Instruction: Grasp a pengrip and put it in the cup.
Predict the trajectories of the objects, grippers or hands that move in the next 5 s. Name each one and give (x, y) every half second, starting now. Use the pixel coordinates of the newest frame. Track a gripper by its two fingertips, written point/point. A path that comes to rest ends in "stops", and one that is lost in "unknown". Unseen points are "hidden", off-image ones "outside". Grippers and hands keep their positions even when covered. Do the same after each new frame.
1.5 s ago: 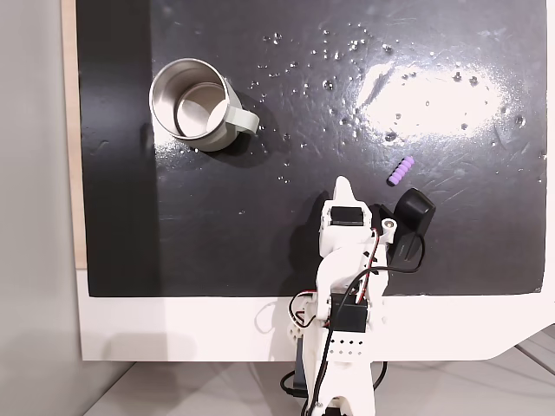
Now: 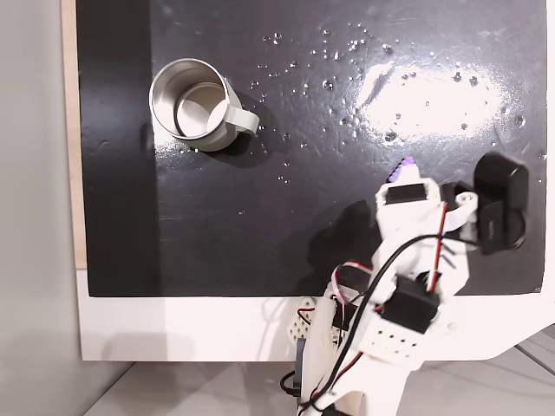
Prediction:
gripper: (418, 175)/(418, 175) (453, 151)/(453, 150) (435, 147)/(419, 124) (407, 178)/(387, 160) (413, 176)/(409, 172) (416, 160)/(416, 160) (333, 153)/(333, 153) (233, 192)/(233, 192) (181, 158)/(181, 158) (174, 115)/(174, 115) (184, 110)/(164, 76)

